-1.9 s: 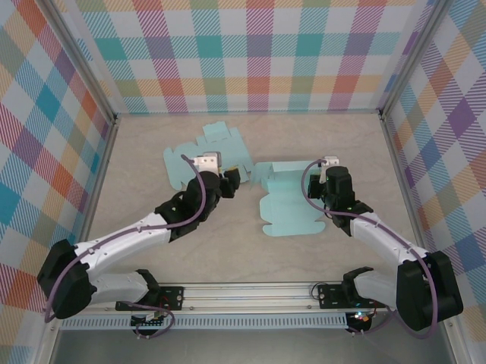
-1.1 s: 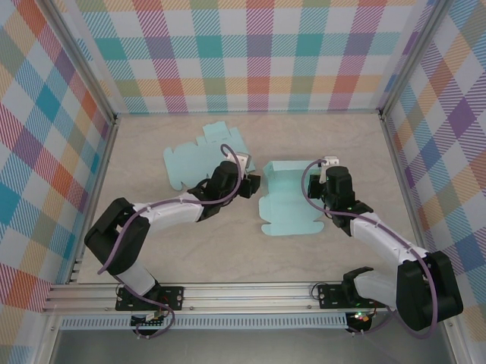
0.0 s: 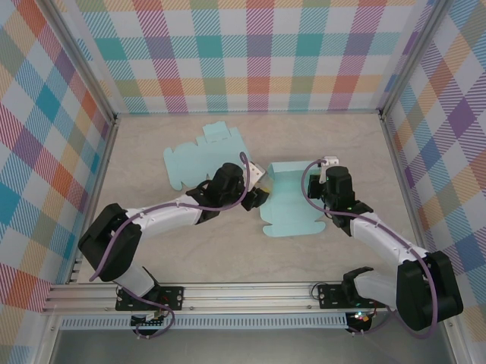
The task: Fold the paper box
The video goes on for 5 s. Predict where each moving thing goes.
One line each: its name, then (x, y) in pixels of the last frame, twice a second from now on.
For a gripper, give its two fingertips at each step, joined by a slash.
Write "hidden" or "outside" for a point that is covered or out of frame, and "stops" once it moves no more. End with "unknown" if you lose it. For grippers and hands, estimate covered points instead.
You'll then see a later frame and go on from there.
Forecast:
light blue paper box: (292, 197) (290, 196) (290, 196) (286, 193) (280, 190) (279, 192) (282, 197) (282, 198) (278, 199) (274, 201) (275, 202)
robot's left gripper: (258, 183)/(267, 192) (262, 172)/(271, 181) (268, 169)/(275, 175) (267, 162)/(269, 162) (260, 155)/(263, 155) (254, 163)/(267, 164) (248, 166)/(267, 169) (250, 177)/(265, 181) (256, 175)/(256, 175) (248, 175)/(264, 178) (248, 170)/(259, 172)
robot's right gripper: (313, 176)/(314, 176) (313, 176)/(314, 176) (313, 176)/(314, 176) (310, 176)/(311, 176) (305, 175)/(306, 175) (305, 181)/(306, 181) (306, 182)/(307, 182) (306, 182)/(307, 182) (303, 184)/(304, 184) (298, 187)/(299, 188) (299, 188)/(300, 188)

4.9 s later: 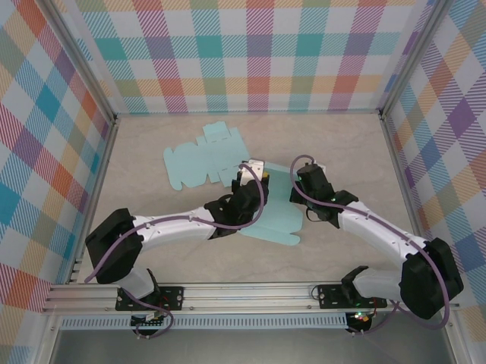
light blue paper box: (275, 202) (273, 202) (271, 201) (270, 206) (275, 218) (276, 214) (279, 210) stops
robot's left gripper: (249, 170)/(261, 172) (253, 165)/(259, 166) (251, 164)/(253, 164) (234, 170)/(263, 171) (208, 180)/(236, 176) (193, 183)/(221, 177) (186, 183)/(215, 176) (185, 186)/(215, 180) (187, 180)/(216, 175) (209, 172)/(232, 172) (219, 181)/(237, 182)
robot's right gripper: (298, 188)/(299, 188) (298, 188)/(299, 188) (294, 187)/(295, 187) (295, 187)/(296, 187) (293, 202)/(294, 202) (294, 207)/(295, 207) (298, 204)/(299, 203) (293, 204)/(306, 199) (283, 187)/(309, 181) (309, 188)/(341, 189) (314, 232)/(337, 238)

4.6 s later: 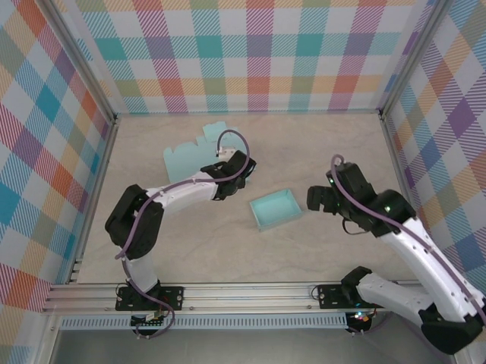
light blue paper box: (276, 210) (278, 210) (279, 209) (280, 209) (279, 196) (281, 191) (281, 190) (281, 190) stops
robot's left gripper: (213, 173)/(234, 173) (220, 183)/(237, 184) (222, 191)/(239, 193) (229, 198)/(246, 200) (248, 215)/(265, 217) (237, 197)/(260, 201) (234, 163)/(252, 173) (255, 157)/(263, 171) (262, 160)/(266, 169) (262, 161)/(265, 168) (264, 164)/(266, 169)
robot's right gripper: (314, 195)/(346, 197) (311, 238)/(332, 244) (292, 236)/(312, 244) (298, 218)/(315, 226) (297, 188)/(314, 195) (317, 175)/(344, 182) (325, 184)/(352, 190) (308, 197)/(329, 201) (306, 194)/(325, 197) (303, 191)/(316, 191) (305, 190)/(313, 189)

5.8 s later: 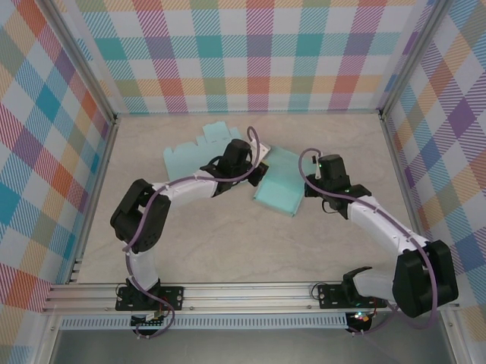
robot's left gripper: (266, 166)/(266, 166) (267, 165)/(267, 165) (265, 167)/(265, 167) (263, 170)/(264, 170) (264, 175)/(264, 175) (263, 178)/(263, 178) (263, 177)/(263, 177) (260, 167)/(261, 167) (260, 171)/(261, 171) (257, 182)/(265, 182) (246, 193)/(266, 194)
robot's right gripper: (309, 181)/(311, 181) (308, 166)/(310, 166) (303, 168)/(305, 169) (301, 174)/(304, 174) (302, 177)/(304, 177) (303, 179)/(303, 179) (303, 180)/(303, 180) (298, 168)/(299, 168) (298, 172)/(299, 172) (297, 181)/(298, 181) (295, 186)/(303, 186)

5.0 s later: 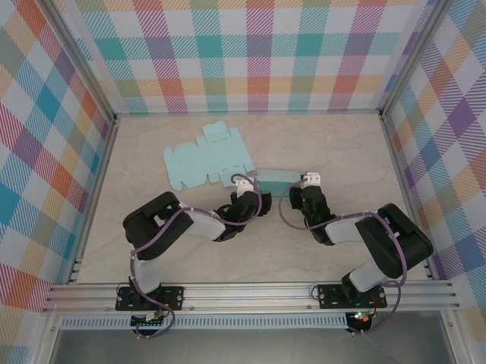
robot's left gripper: (246, 193)/(266, 194) (232, 204)/(252, 206) (223, 188)/(243, 189) (243, 152)/(260, 152) (248, 175)/(260, 176) (250, 181)/(260, 180) (246, 183)/(256, 182) (206, 173)/(224, 169) (186, 175)/(208, 170) stops
robot's right gripper: (295, 186)/(303, 186) (298, 187)/(313, 188) (312, 188)/(333, 191) (301, 161)/(325, 166) (292, 181)/(311, 185) (291, 187)/(310, 191) (290, 187)/(311, 188) (275, 215)/(298, 199) (273, 210)/(287, 191) (276, 195)/(279, 190) (272, 188)/(272, 187)

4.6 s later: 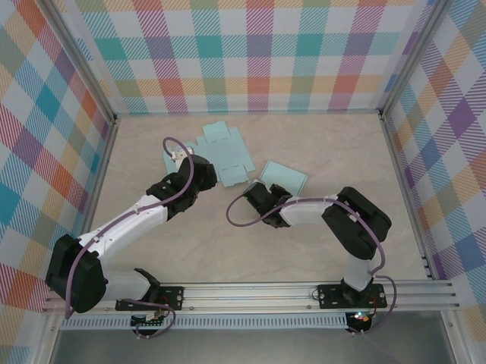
light blue paper box: (280, 183) (275, 187) (269, 194) (263, 197) (258, 198) (255, 202) (251, 206) (252, 205) (255, 203) (257, 202) (258, 199)
robot's left gripper: (184, 176)/(206, 170) (186, 176)/(209, 171) (197, 177)/(219, 175) (211, 170)/(228, 169) (225, 167)/(238, 172) (225, 154)/(236, 162) (226, 163)/(230, 171) (227, 170)/(230, 178) (230, 174)/(232, 180) (234, 177)/(234, 177) (234, 178)/(237, 184)
robot's right gripper: (276, 192)/(278, 190) (271, 185)/(271, 184) (274, 194)/(274, 193) (268, 196)/(268, 196) (264, 190)/(266, 189) (262, 189)/(262, 189) (256, 188)/(256, 188) (255, 188)/(255, 188) (255, 188)/(255, 188) (259, 189)/(259, 188) (260, 188)/(260, 187)

